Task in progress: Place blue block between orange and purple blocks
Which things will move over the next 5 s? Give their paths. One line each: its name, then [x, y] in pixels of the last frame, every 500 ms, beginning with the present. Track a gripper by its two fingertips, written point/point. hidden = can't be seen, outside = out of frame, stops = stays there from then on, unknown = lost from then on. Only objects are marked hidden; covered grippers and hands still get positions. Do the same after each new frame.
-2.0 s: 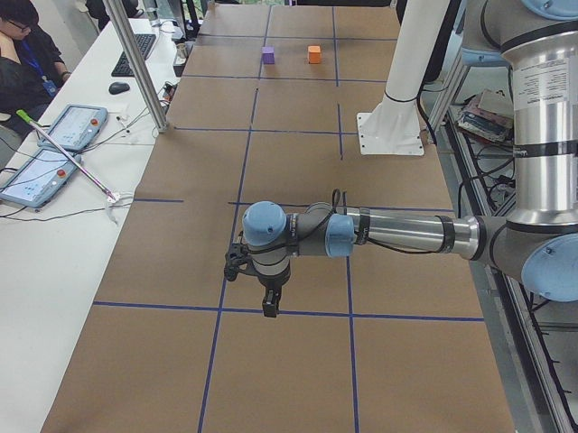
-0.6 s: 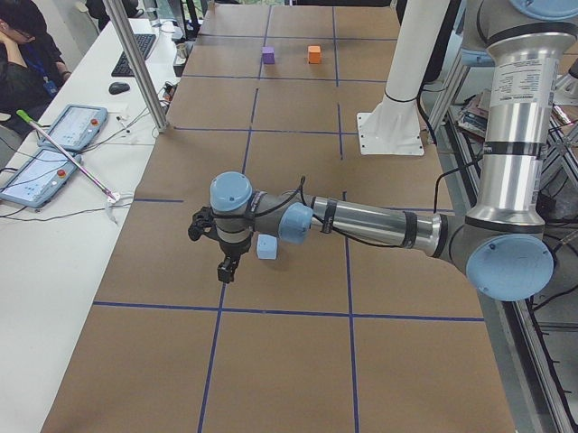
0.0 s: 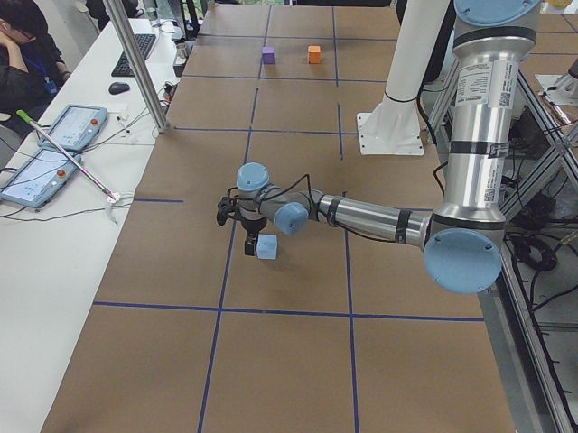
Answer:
light blue block: [266, 246] [266, 246] [266, 246] [267, 226] [270, 183] [272, 139] [277, 133] [283, 130] hidden hidden hidden
left gripper: [249, 255]/[252, 244] [256, 256]/[258, 243] [262, 256]/[264, 243] [267, 237]/[268, 223] [270, 193]/[270, 181] [273, 150]/[272, 138] [278, 143]/[277, 132] [283, 139]/[283, 128] [273, 153]/[274, 144] [253, 179]/[257, 171] [233, 204]/[241, 197]

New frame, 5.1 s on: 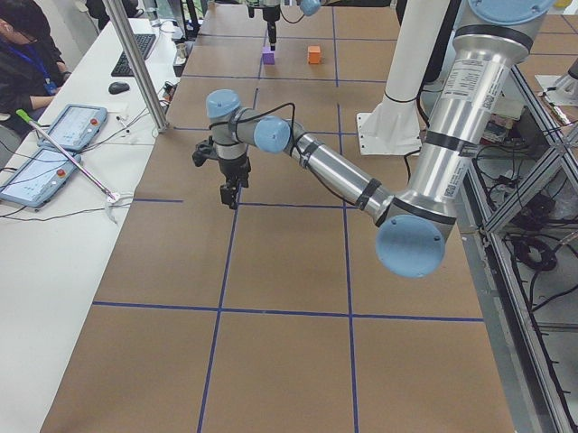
light blue block: hidden [284, 129] [284, 129] [284, 129] [284, 125] [281, 113] [278, 101] [278, 86] [284, 56] [289, 42] [291, 44]
left gripper: [229, 208]/[238, 202] [235, 268]/[243, 261] [239, 296]/[246, 288] [241, 298]/[247, 291] [241, 299]/[247, 291] [241, 299]/[247, 291] [241, 299]/[247, 291] [242, 299]/[248, 292] stops
right gripper: [273, 51]/[273, 46] [278, 77]/[278, 71] [278, 105]/[279, 98] [279, 125]/[280, 117] [283, 127]/[284, 119] [280, 117]/[281, 109] [278, 108]/[278, 99] [278, 93]/[278, 85] [285, 62]/[284, 55] [289, 47]/[289, 41] [290, 46]/[290, 40]

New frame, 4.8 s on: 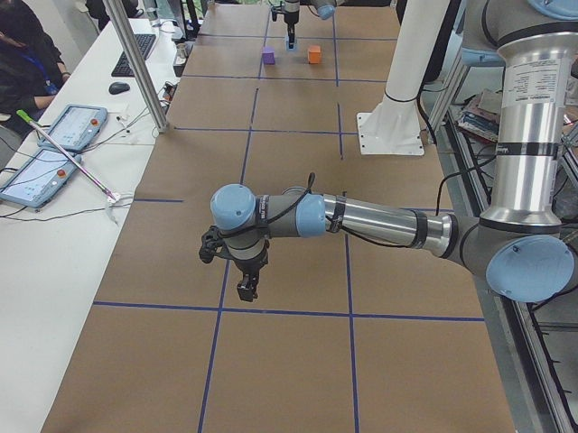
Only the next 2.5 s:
light blue block: [291, 42] [292, 46] [293, 51] stops
left gripper: [246, 301]/[252, 294] [245, 301]/[252, 294] [245, 301]/[252, 294] [245, 300]/[252, 294] [249, 305]/[255, 299] [253, 311]/[259, 304]
right gripper: [291, 48]/[291, 41] [290, 43]/[290, 37] [289, 37]/[289, 32] [288, 32]/[288, 27] outside outside

